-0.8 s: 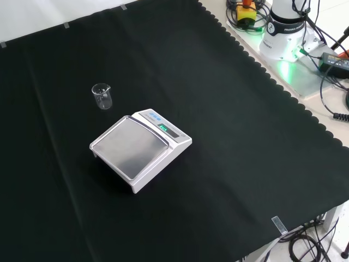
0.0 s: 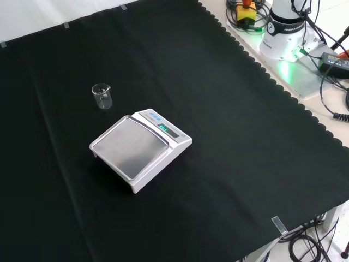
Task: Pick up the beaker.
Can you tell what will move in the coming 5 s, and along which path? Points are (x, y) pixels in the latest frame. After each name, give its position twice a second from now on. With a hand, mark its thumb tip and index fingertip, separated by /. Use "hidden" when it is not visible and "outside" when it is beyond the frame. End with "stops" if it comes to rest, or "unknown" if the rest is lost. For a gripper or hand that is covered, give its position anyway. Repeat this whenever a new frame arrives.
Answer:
white five-fingered robot hand: outside outside (149, 21)/(100, 10) (132, 48)/(85, 36) (124, 68)/(80, 58) (124, 79)/(82, 70) (124, 91)/(84, 82) (122, 97)/(86, 90) (118, 99)/(89, 95) (114, 102)/(92, 100) (114, 99)/(92, 97)

